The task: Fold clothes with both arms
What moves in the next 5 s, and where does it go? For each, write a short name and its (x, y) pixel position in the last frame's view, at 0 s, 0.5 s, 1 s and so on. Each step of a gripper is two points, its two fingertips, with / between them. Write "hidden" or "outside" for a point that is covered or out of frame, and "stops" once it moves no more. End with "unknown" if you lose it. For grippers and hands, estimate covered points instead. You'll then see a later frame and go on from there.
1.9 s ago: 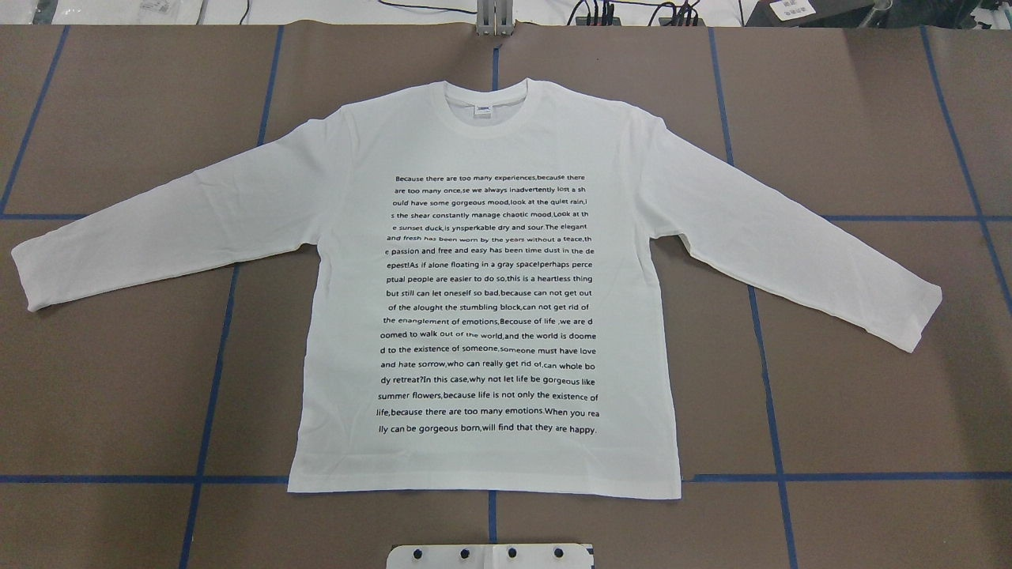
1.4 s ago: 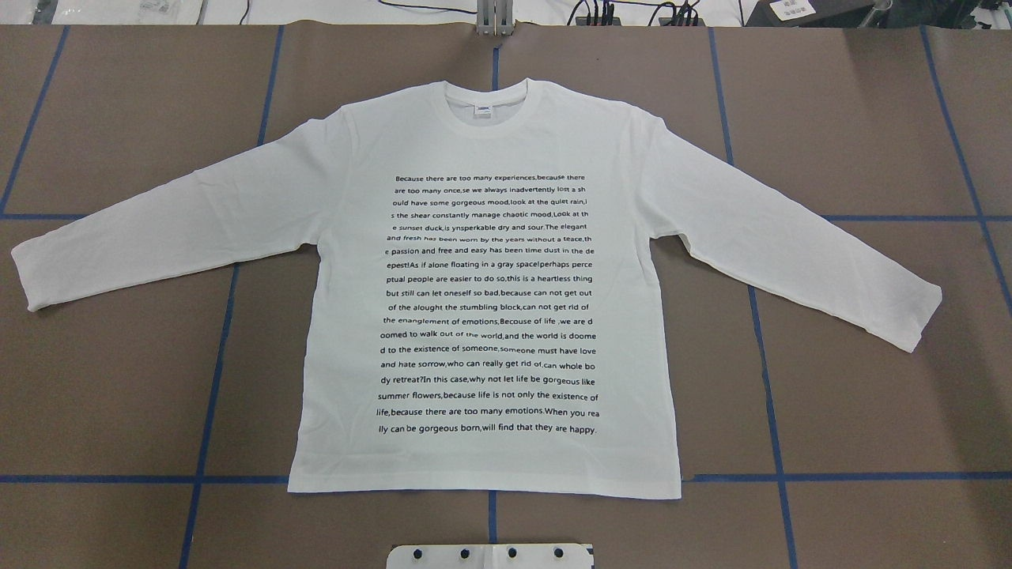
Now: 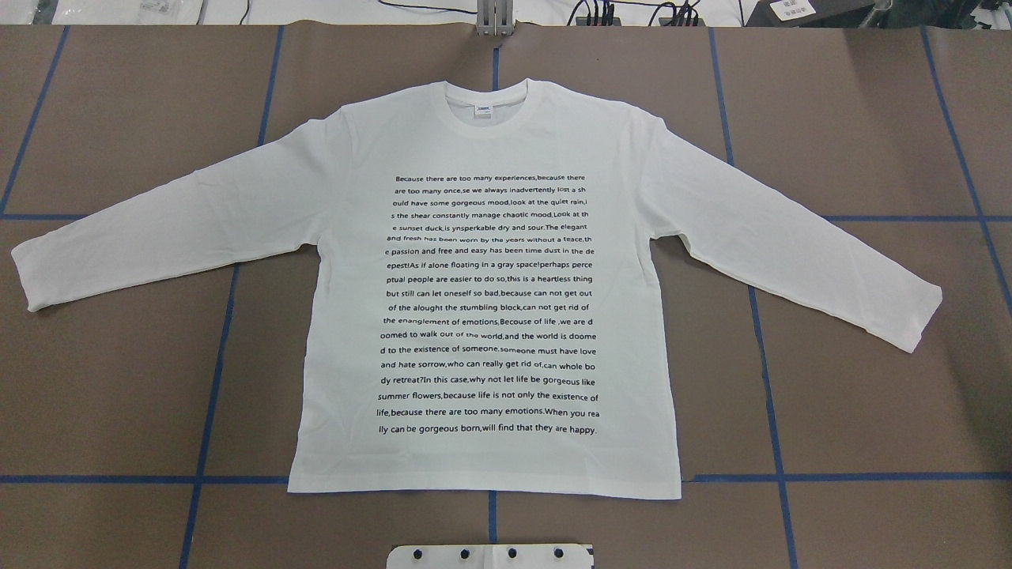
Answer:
robot's right gripper: outside (934, 257)/(989, 256) (916, 276)/(967, 275) (899, 275)/(946, 273) (903, 279)/(944, 277) (905, 283)/(943, 282) (906, 288)/(942, 286) (915, 291)/(932, 290) (919, 281)/(921, 281) (914, 228)/(916, 229) (820, 132)/(822, 132)

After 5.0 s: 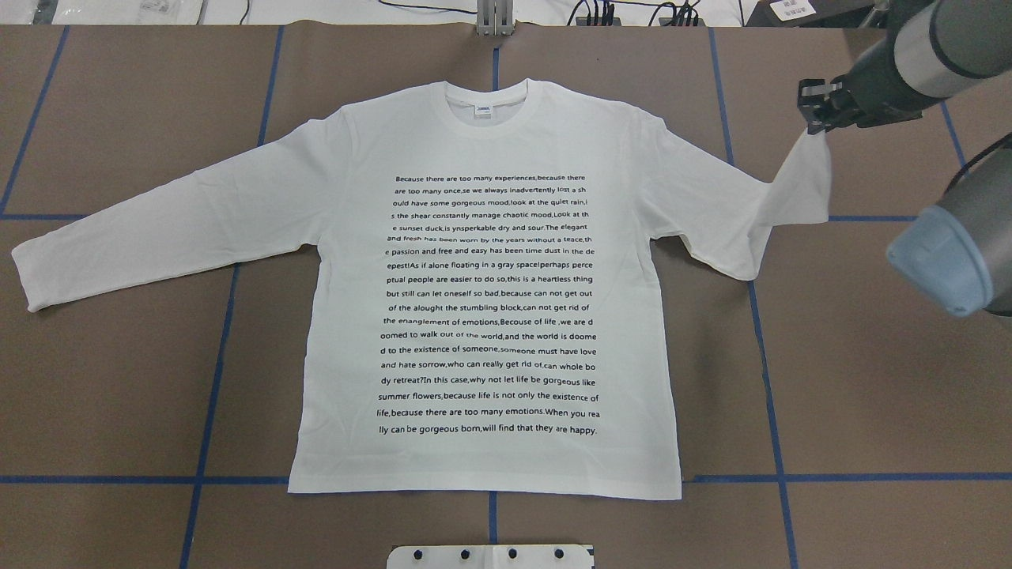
white long-sleeve printed shirt: (463, 275) (449, 276) (441, 279) stops
robot's left gripper: outside outside outside outside outside outside outside outside outside outside/(5, 308) outside/(30, 321)
robot's right gripper: (808, 128)/(810, 128) (646, 98)/(648, 98) (470, 64)/(472, 65) (397, 144)/(399, 144) (366, 157)/(372, 158) (341, 112)/(396, 130) (403, 74)/(468, 90) (575, 76)/(644, 80) (746, 136)/(814, 124) (776, 147)/(844, 134) (778, 149)/(846, 135)

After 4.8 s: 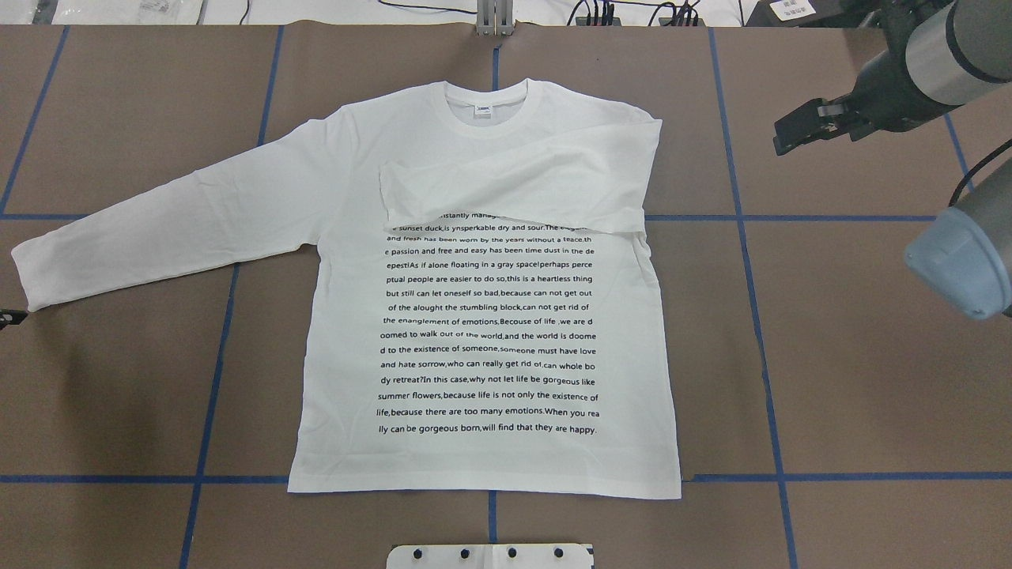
white long-sleeve printed shirt: (438, 281) (438, 281) (438, 281) (438, 281) (438, 281) (438, 281) (441, 281) (446, 279) (453, 278) (462, 278) (476, 284)
robot's left gripper: outside/(23, 318) (7, 285)/(35, 322) (21, 297)/(40, 323) (26, 297)/(44, 321) (38, 288)/(56, 312) (45, 287)/(58, 305) (52, 285)/(52, 285) (30, 230)/(31, 231) (37, 150)/(38, 151) (146, 77)/(147, 78) (326, 90)/(327, 91)

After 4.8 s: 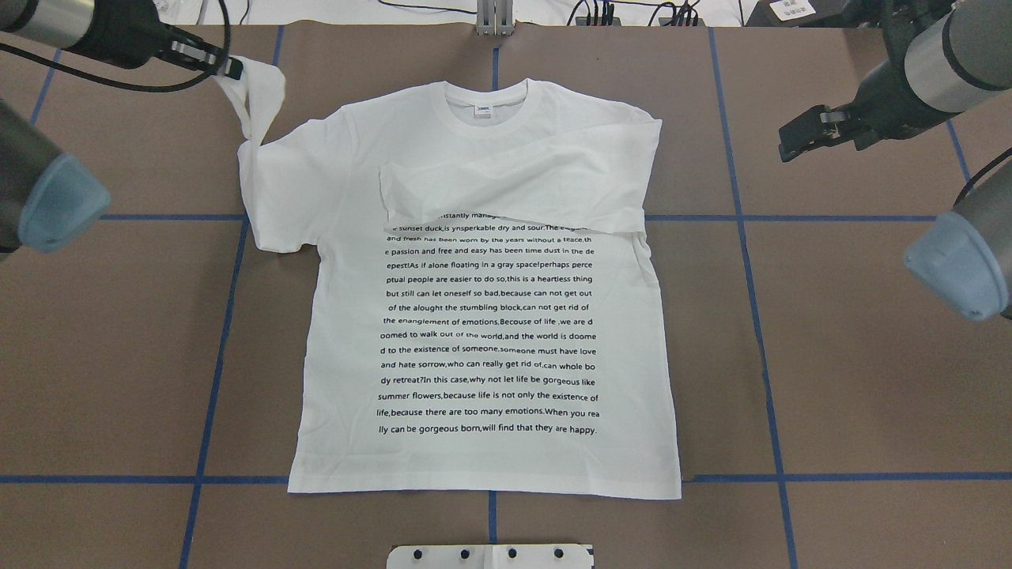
white long-sleeve printed shirt: (470, 280) (483, 290) stops
robot's left gripper: (242, 72)/(243, 72) (419, 114)/(420, 115) (505, 156)/(506, 157) (550, 223)/(552, 223) (517, 225)/(553, 234) (460, 214)/(516, 230) (410, 187)/(469, 209) (316, 135)/(367, 169) (250, 110)/(296, 150) (240, 109)/(286, 149) (233, 108)/(280, 148)
robot's right gripper: (783, 154)/(852, 143) (791, 148)/(860, 138) (795, 144)/(865, 137) (793, 144)/(863, 137) (767, 138)/(836, 133) (745, 150)/(813, 145) (724, 162)/(791, 155) (638, 208)/(704, 199) (521, 222)/(585, 218) (465, 221)/(516, 217) (467, 227)/(508, 222)

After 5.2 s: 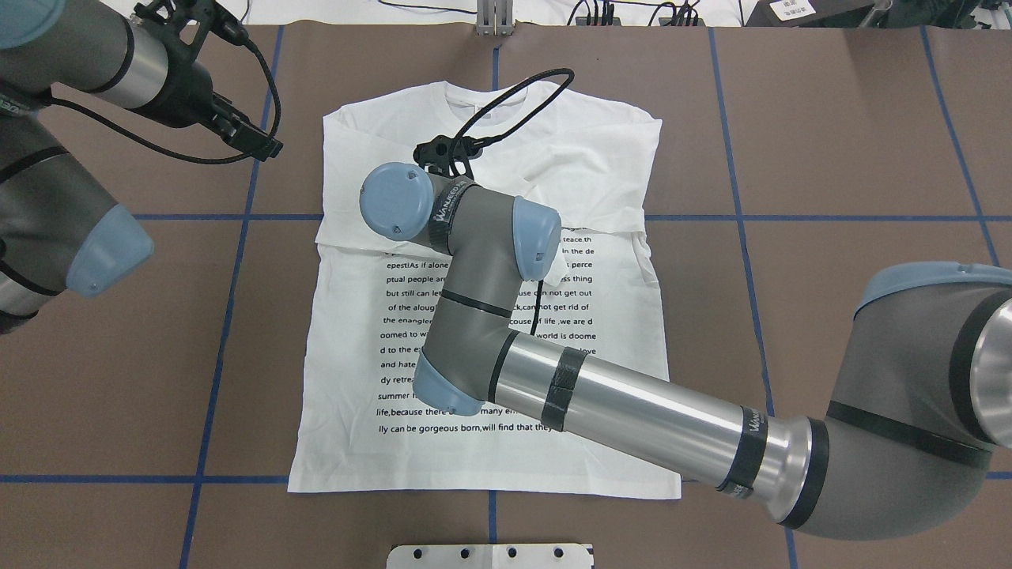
robot's right gripper: (470, 232)/(507, 227) (478, 236)/(510, 229) (499, 236)/(510, 233) (511, 234)/(511, 234) (543, 228)/(543, 228) (500, 226)/(524, 224) (480, 243)/(507, 240) (486, 247)/(510, 244) (502, 242)/(503, 242) (560, 227)/(561, 227) (615, 239)/(617, 239)

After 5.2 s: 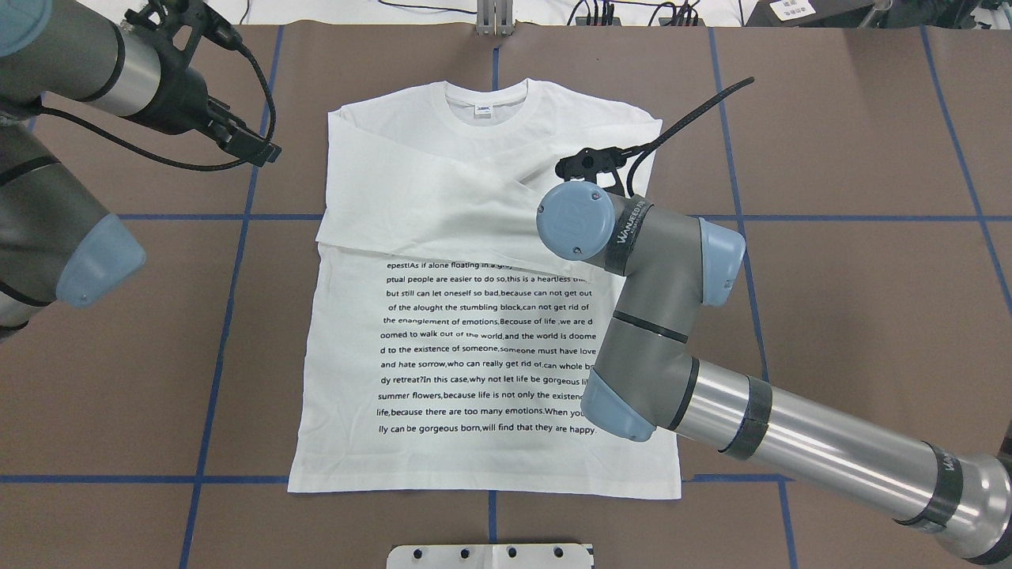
robot's left gripper: (229, 115)/(276, 154) (229, 130)/(280, 162) (243, 244)/(302, 262) (280, 387)/(344, 389) (278, 434)/(340, 432) (281, 456)/(339, 456) (286, 468)/(335, 469) (287, 472)/(332, 473) (293, 473)/(328, 474) (313, 472)/(315, 473) (327, 470)/(328, 470)
robot's right gripper: (613, 238)/(619, 237) (572, 229)/(619, 224) (598, 320)/(668, 325) (619, 410)/(690, 418) (642, 426)/(709, 432) stops

